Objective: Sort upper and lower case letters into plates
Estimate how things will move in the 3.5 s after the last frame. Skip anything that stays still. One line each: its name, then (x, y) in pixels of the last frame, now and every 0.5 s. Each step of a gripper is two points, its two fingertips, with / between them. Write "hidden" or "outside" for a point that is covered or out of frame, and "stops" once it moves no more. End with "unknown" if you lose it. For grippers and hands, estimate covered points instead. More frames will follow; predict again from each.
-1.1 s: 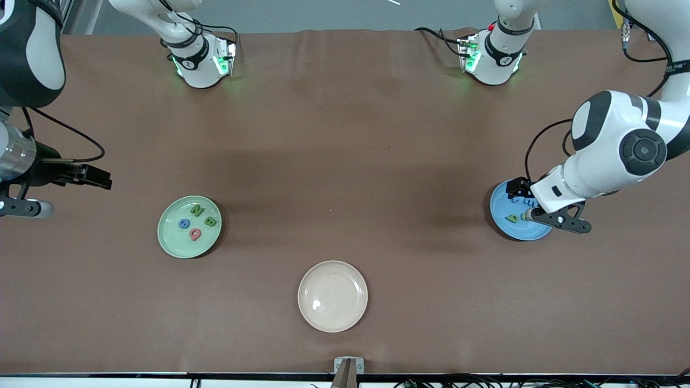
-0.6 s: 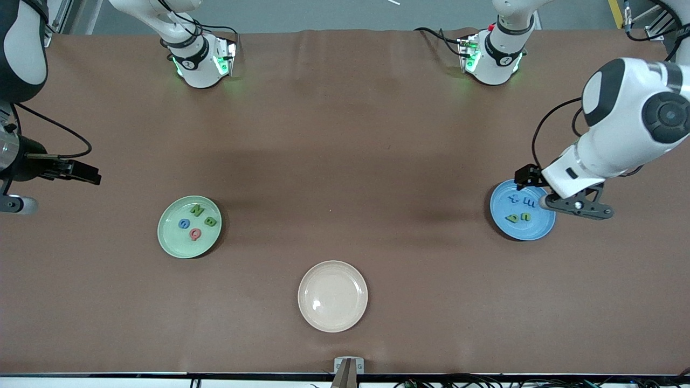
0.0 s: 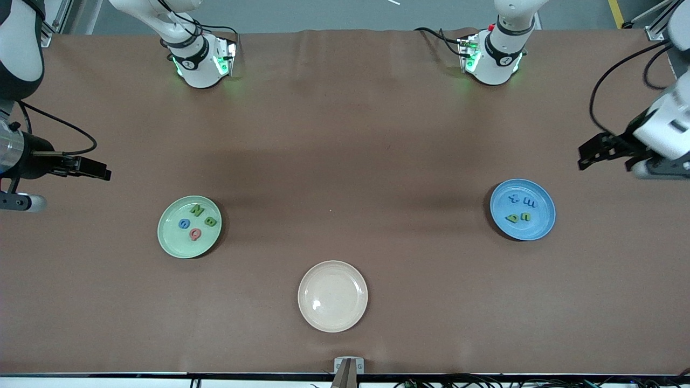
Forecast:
robot's left gripper: (579, 169)/(622, 170) (612, 144)/(659, 144) (617, 144)/(663, 143) (612, 143)/(659, 143) (611, 143)/(657, 143) (614, 143)/(660, 142) (614, 143)/(660, 142) (608, 142)/(655, 143)
robot's right gripper: (70, 173)/(109, 176) (59, 166)/(99, 167) (49, 151)/(91, 152) (47, 141)/(89, 141) (42, 133)/(86, 134) stops

